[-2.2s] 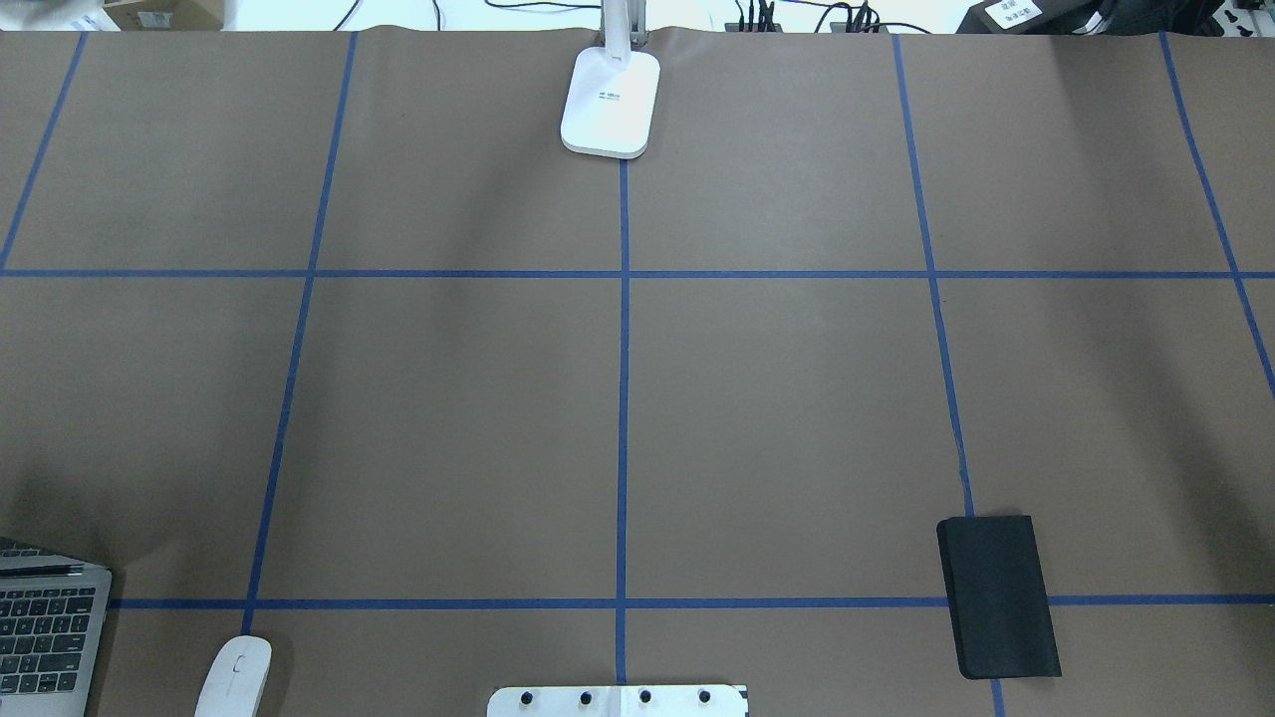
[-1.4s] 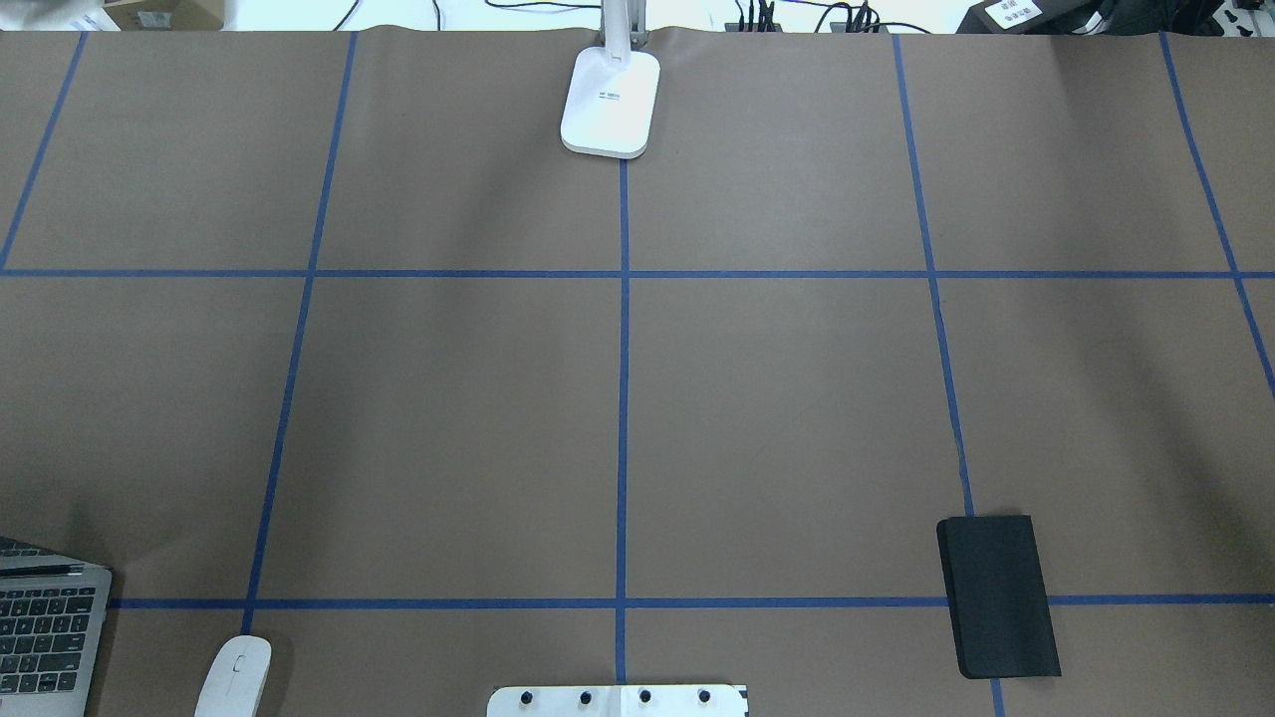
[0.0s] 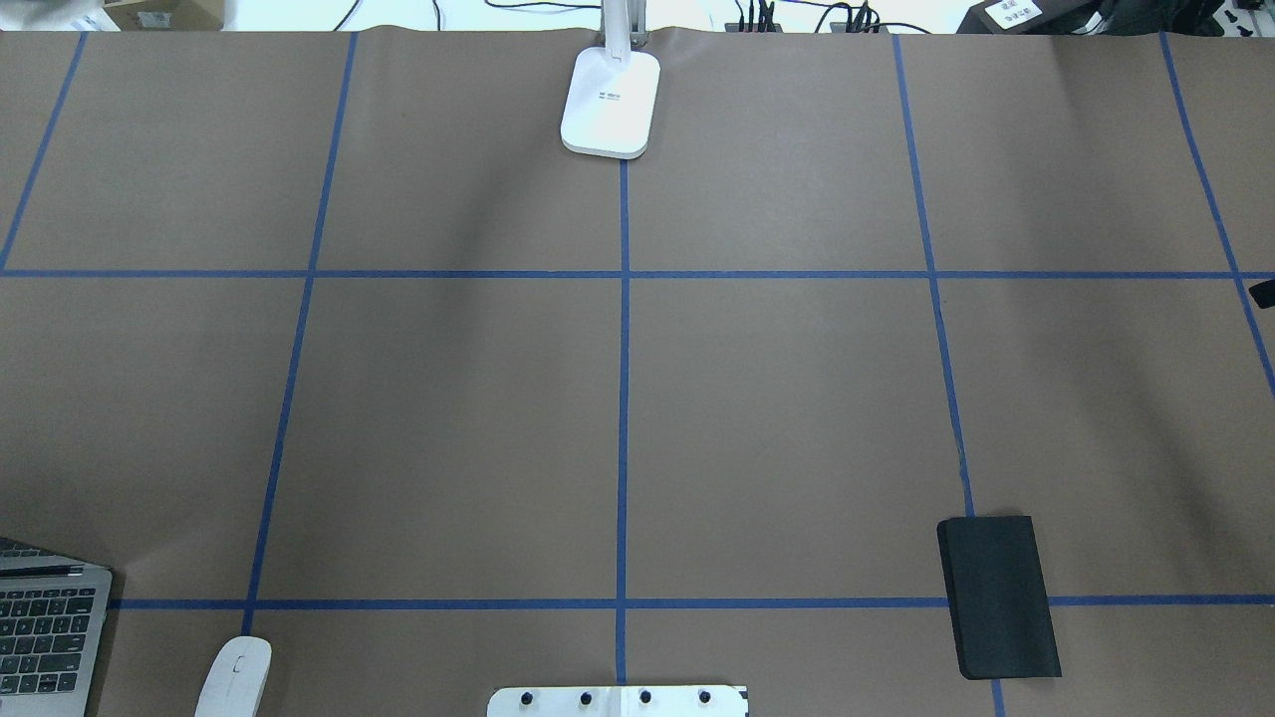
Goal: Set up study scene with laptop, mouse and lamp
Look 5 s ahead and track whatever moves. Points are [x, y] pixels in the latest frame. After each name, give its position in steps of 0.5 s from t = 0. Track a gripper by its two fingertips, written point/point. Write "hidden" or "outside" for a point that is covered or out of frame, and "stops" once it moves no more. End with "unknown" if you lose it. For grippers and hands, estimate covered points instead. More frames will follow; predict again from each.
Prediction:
grey open laptop: [44, 633] [44, 633] [44, 633] [44, 633] [44, 633] [44, 633] [44, 633] [44, 630] [48, 622] [51, 613] [61, 580]

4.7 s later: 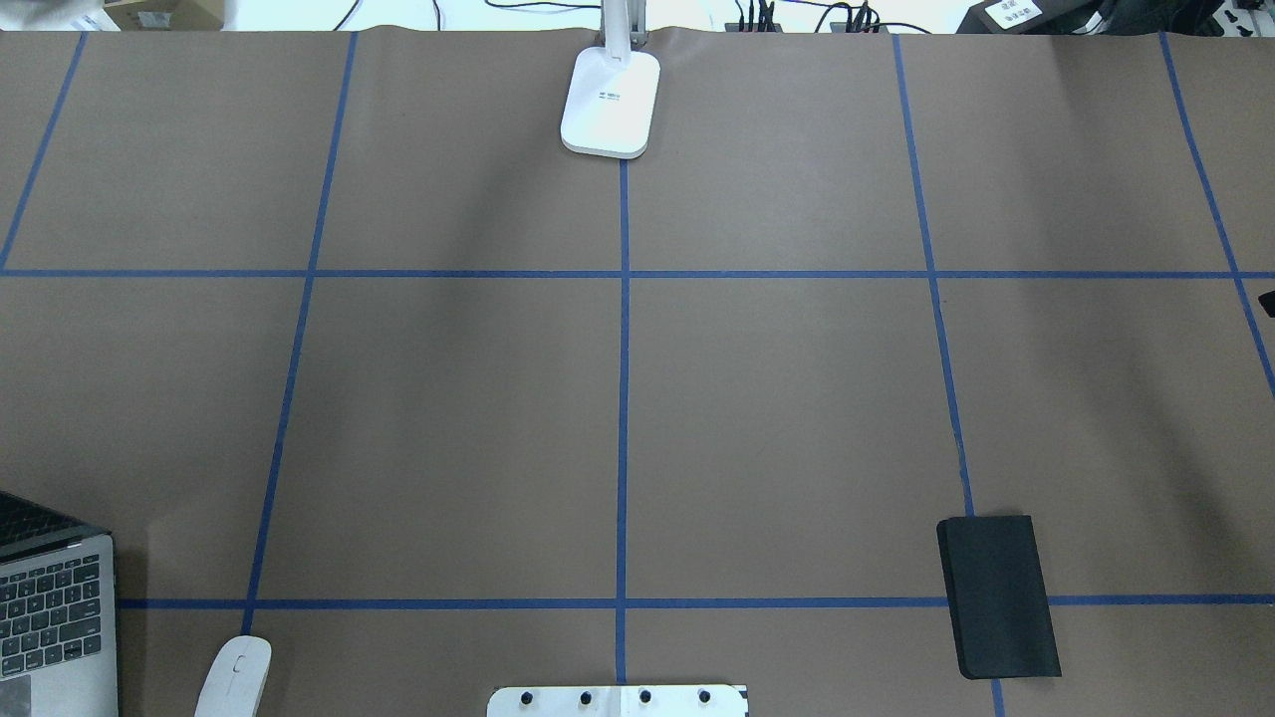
grey open laptop: [50, 609] [71, 555] [107, 488] [167, 399] [227, 310] [323, 291] [379, 278] [413, 269] [426, 270] stops
robot's left gripper: outside outside [40, 341]/[39, 345] [144, 221]/[143, 226] [238, 148]/[238, 153] [359, 168]/[359, 173] [395, 139]/[395, 144] [456, 148]/[456, 152] [469, 156]/[469, 160] [464, 153]/[464, 161] [451, 125]/[450, 187]
robot's right gripper: [1267, 308]/outside [1264, 301]/outside [1260, 278]/outside [1245, 255]/outside [1249, 251]/outside [1247, 248]/outside [1249, 247]/outside [1249, 247]/outside [1249, 249]/outside [1248, 247]/outside [1231, 253]/outside

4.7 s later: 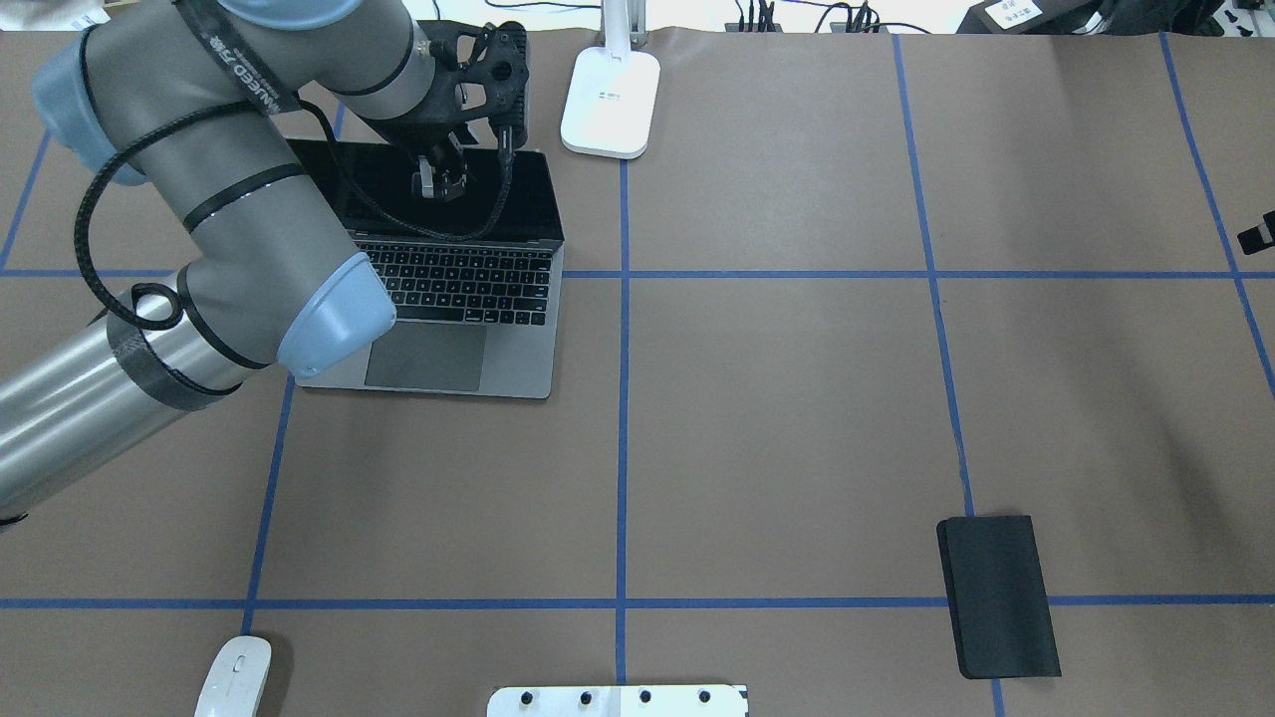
robot's left gripper: [465, 137]/[464, 173] [399, 155]/[408, 237] [244, 295]/[300, 362] [162, 389]/[247, 410] [111, 504]/[198, 512] [82, 600]/[170, 604] [109, 651]/[196, 656] [145, 686]/[230, 694] [184, 692]/[265, 702] [183, 689]/[261, 706] [194, 690]/[265, 706]
robot's right gripper: [1246, 246]/outside [1176, 273]/[1249, 265] [1048, 321]/[1124, 322] [961, 427]/[1038, 423] [964, 481]/[1035, 469] [950, 503]/[1019, 485] [935, 518]/[1004, 497] [925, 521]/[994, 499] stops

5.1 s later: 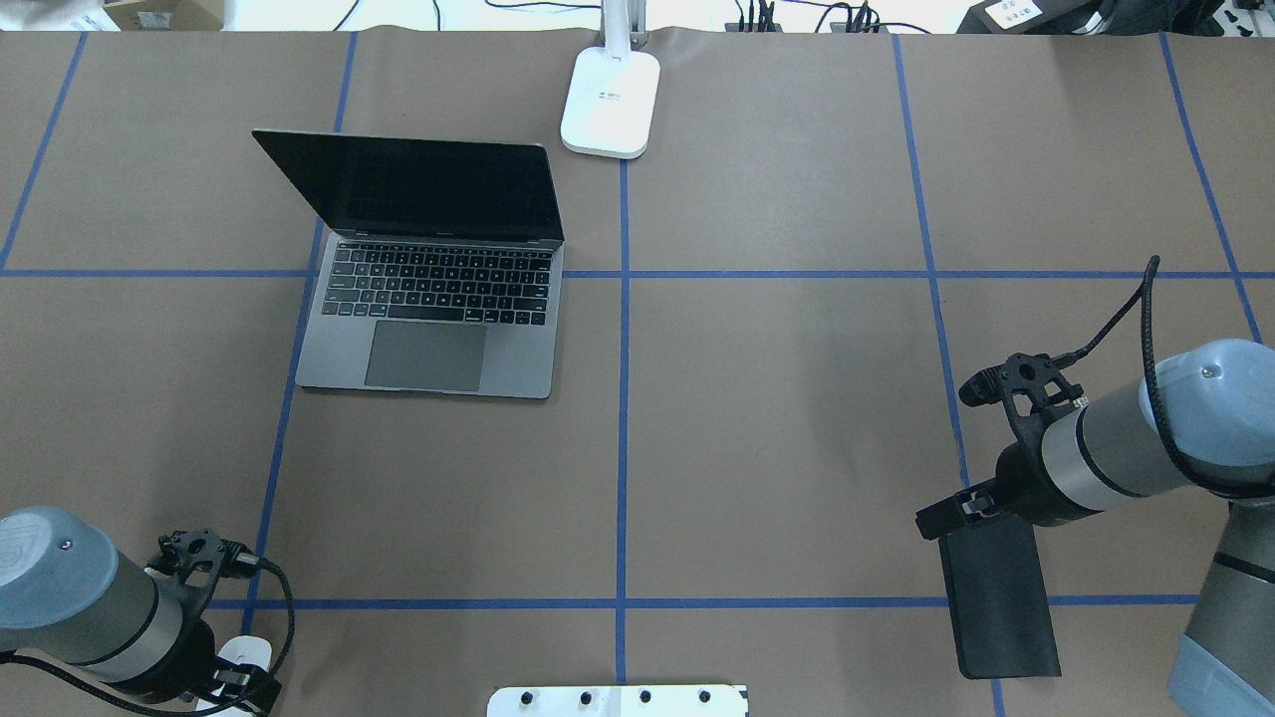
white computer mouse: [233, 681] [233, 681] [238, 681] [243, 680] [246, 656] [250, 631] [254, 598] [255, 578] [254, 570] stops
robot's left gripper: [196, 690]/[265, 705] [201, 691]/[264, 705] [210, 693]/[261, 704] [214, 692]/[264, 703] [217, 656]/[269, 666] [228, 618]/[279, 625] [231, 587]/[282, 593] [231, 575]/[282, 581] [231, 570]/[282, 575] stops
robot's right gripper: [923, 527]/[991, 504] [923, 527]/[992, 503] [923, 527]/[992, 504] [926, 523]/[995, 500] [980, 524]/[1052, 502] [1016, 535]/[1090, 516] [983, 554]/[1057, 542] [984, 584]/[1055, 571] [991, 604]/[1059, 590] [991, 625]/[1050, 611] [997, 633]/[1041, 622]

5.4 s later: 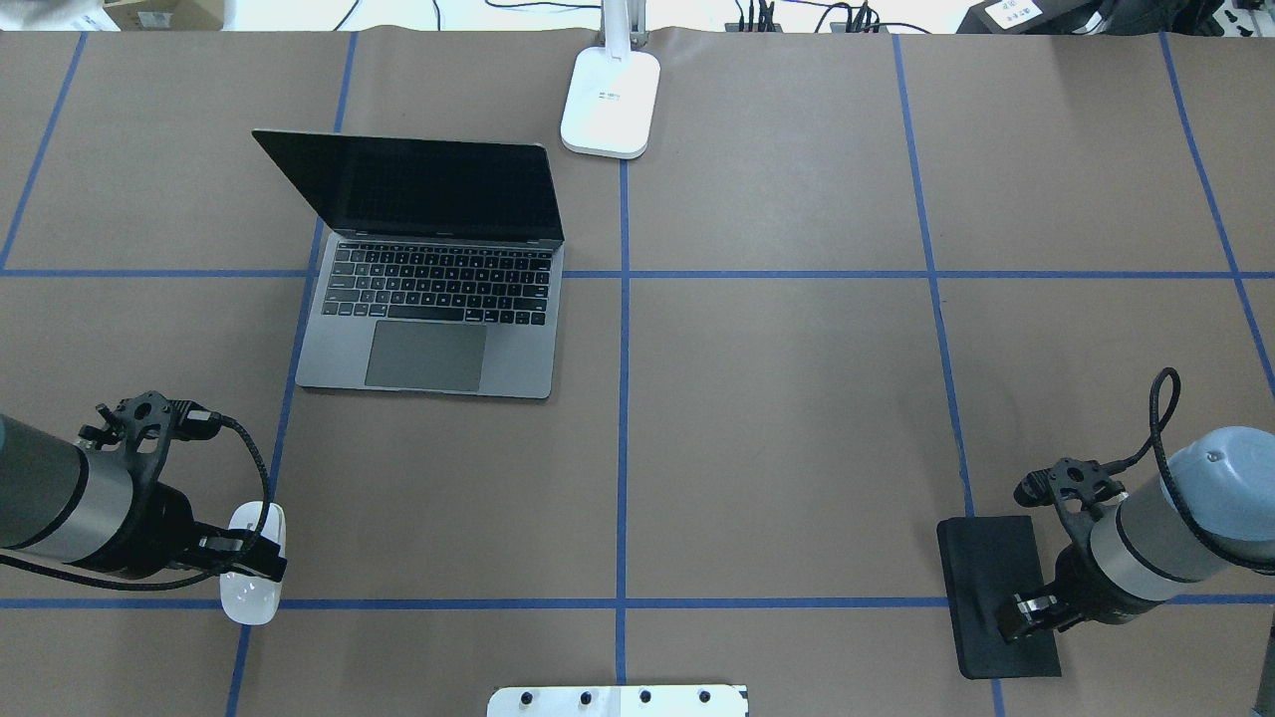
black mouse pad: [998, 596] [998, 596] [998, 596] [994, 595] [993, 589] [986, 572] [979, 540] [958, 478] [914, 388] [893, 347] [851, 297]
robot's right gripper: [1004, 635]/[1052, 624] [1016, 647]/[1066, 635] [1022, 654]/[1063, 643] [1037, 646]/[1050, 643] [1040, 633]/[1047, 631] [1037, 614]/[1043, 613] [1032, 587]/[1037, 585] [990, 469]/[996, 468] [936, 372]/[944, 371] [914, 301]/[921, 299] [869, 226]/[877, 225]

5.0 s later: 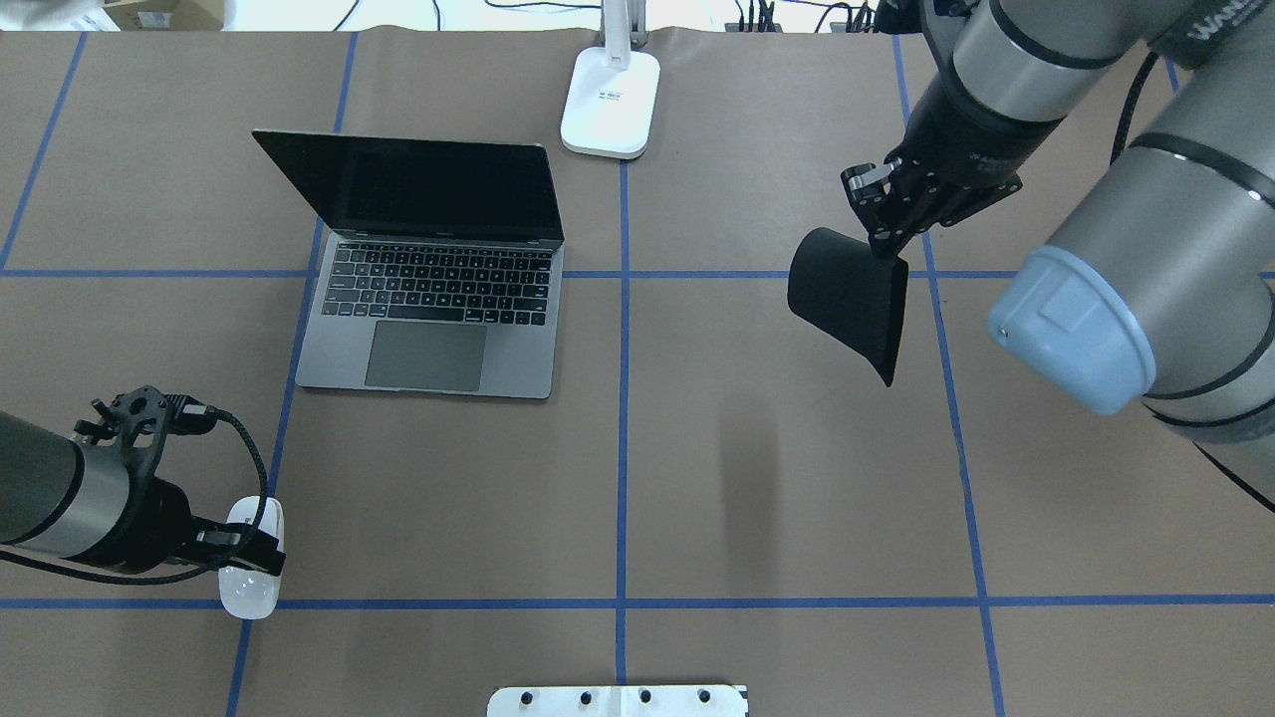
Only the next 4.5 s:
white computer mouse: [251, 558] [260, 554] [269, 546] [279, 538] [322, 513] [440, 423] [531, 373] [628, 341] [684, 340] [719, 347]
black mouse pad: [851, 297] [814, 240] [786, 287] [760, 343] [753, 356] stops
robot's left gripper: [226, 558]/[278, 561] [235, 555]/[286, 558] [237, 554]/[287, 557] [245, 547]/[296, 550] [321, 499]/[371, 501] [417, 423]/[469, 421] [500, 374]/[552, 369] [596, 340]/[648, 333] [681, 338]/[731, 330] [697, 349]/[746, 343]
robot's right gripper: [869, 226]/[877, 225] [840, 177]/[850, 177] [811, 167]/[870, 168] [808, 166]/[918, 166] [873, 176]/[975, 162] [937, 162]/[1030, 141] [987, 152]/[1072, 129] [1020, 130]/[1103, 109] [1028, 121]/[1112, 102] [1031, 118]/[1115, 99]

